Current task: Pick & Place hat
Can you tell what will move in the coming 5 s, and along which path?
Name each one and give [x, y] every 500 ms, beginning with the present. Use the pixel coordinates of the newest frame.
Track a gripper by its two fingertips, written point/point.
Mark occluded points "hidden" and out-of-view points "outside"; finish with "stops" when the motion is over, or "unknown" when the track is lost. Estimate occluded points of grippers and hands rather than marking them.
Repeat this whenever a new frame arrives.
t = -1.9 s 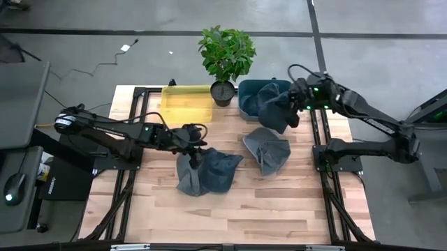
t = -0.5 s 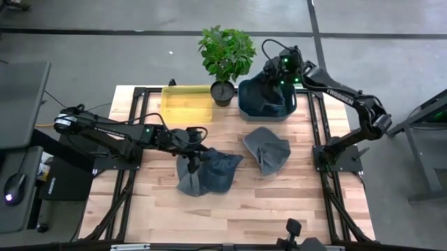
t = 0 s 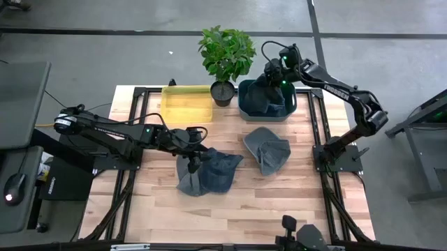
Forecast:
robot's right gripper: [255, 84]/[255, 84] [253, 91]/[253, 91] [266, 92]/[266, 91] [262, 96]/[262, 96] [264, 95]/[265, 93] [267, 90]/[271, 84] [273, 89]/[275, 87] [272, 106]/[272, 106] [263, 116]/[263, 116] [267, 114]/[267, 114] [273, 111]/[273, 111]

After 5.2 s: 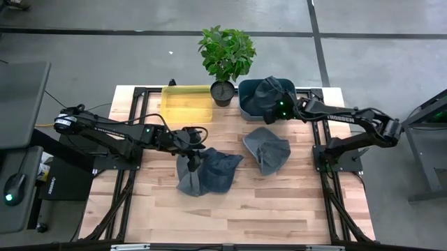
robot's left gripper: [206, 148]/[208, 155] [206, 148]/[208, 155] [206, 149]/[208, 156] [206, 149]/[208, 156] [204, 150]/[207, 157] [203, 157]/[206, 164] [201, 178]/[203, 186] [204, 188]/[207, 194] [209, 196]/[214, 198] [212, 203]/[216, 201] [225, 197]/[229, 195]
robot's right gripper: [271, 111]/[271, 111] [267, 102]/[267, 102] [271, 88]/[271, 88] [275, 95]/[275, 95] [275, 89]/[275, 89] [271, 97]/[271, 97] [267, 108]/[267, 108] [266, 122]/[266, 122] [267, 130]/[267, 130] stops

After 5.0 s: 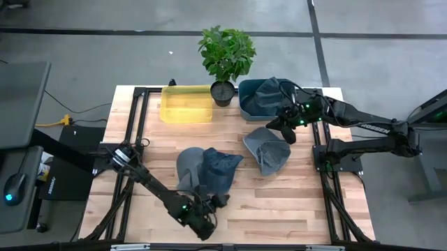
dark blue cap: [219, 169] [219, 169] [219, 169] [219, 169] [219, 169] [218, 165] [217, 162] [214, 158] [213, 156] [218, 153] [230, 141]
robot's left gripper: [225, 197]/[229, 195] [220, 193]/[228, 195] [214, 185]/[216, 194] [215, 184]/[216, 192] [218, 184]/[219, 192] [219, 179]/[220, 187] [220, 174]/[221, 181] [221, 171]/[222, 178] [218, 171]/[218, 172] [225, 163]/[225, 163] [233, 153]/[233, 154]
robot's right gripper: [266, 127]/[266, 126] [269, 127]/[269, 127] [270, 128]/[270, 128] [270, 129]/[270, 129] [270, 129]/[270, 129] [271, 130]/[271, 130] [273, 133]/[273, 133] [272, 132]/[272, 132] [272, 131]/[272, 131] [272, 132]/[272, 132] [276, 136]/[275, 134]

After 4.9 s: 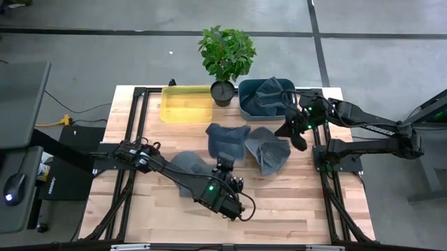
dark blue cap: [228, 142] [237, 139] [246, 136] [260, 137] [267, 140] [267, 140] [267, 140] [269, 137] [271, 132] [273, 122] [270, 101]
robot's left gripper: [231, 156]/[231, 156] [242, 146]/[242, 146] [249, 149]/[248, 149] [259, 157]/[259, 157] [263, 160]/[263, 160] [265, 160]/[265, 160] [265, 159]/[264, 159] [264, 156]/[264, 156] [273, 151]/[271, 155] [250, 130]/[257, 135] [223, 117]/[231, 120]
robot's right gripper: [275, 135]/[275, 134] [272, 131]/[270, 120] [272, 134]/[269, 123] [275, 138]/[271, 126] [277, 139]/[272, 128] [272, 141]/[267, 132] [269, 134]/[269, 133] [277, 125]/[277, 124] [281, 121]/[281, 121] [284, 109]/[284, 109] [283, 93]/[283, 93]

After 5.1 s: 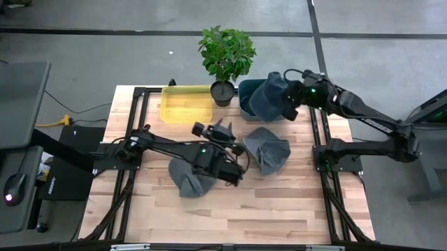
dark blue cap: [270, 97] [267, 87] [260, 84] [260, 89] [261, 96] [263, 100] [263, 100] stops
robot's left gripper: [222, 117]/[230, 121] [199, 102]/[207, 105] [210, 109]/[216, 111] [228, 116]/[231, 120] stops
robot's right gripper: [282, 91]/[282, 91] [279, 80]/[279, 80] [271, 74]/[271, 74] [266, 81]/[266, 81] [265, 89]/[265, 89] [269, 98]/[269, 98] [270, 103]/[270, 103] [268, 98]/[268, 98] [266, 102]/[266, 102] stops

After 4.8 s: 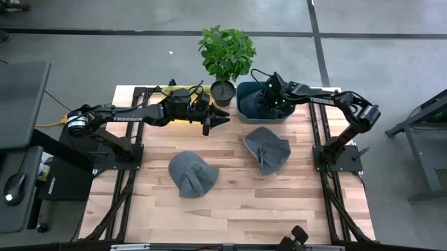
robot's left gripper: [229, 115]/[230, 120] [229, 115]/[230, 120] [228, 111]/[229, 116] [228, 112]/[229, 116] [228, 110]/[229, 114] [228, 111]/[229, 116] [229, 117]/[229, 122] [227, 125]/[226, 130] [226, 130]/[224, 135] stops
robot's right gripper: [264, 104]/[265, 102] [264, 103]/[271, 97] [269, 98]/[274, 93] [285, 115]/[289, 111] [291, 131]/[296, 126] [289, 140]/[297, 134] [284, 145]/[294, 138] [284, 145]/[292, 137] [283, 147]/[290, 139] [282, 148]/[289, 139] [283, 148]/[288, 144]

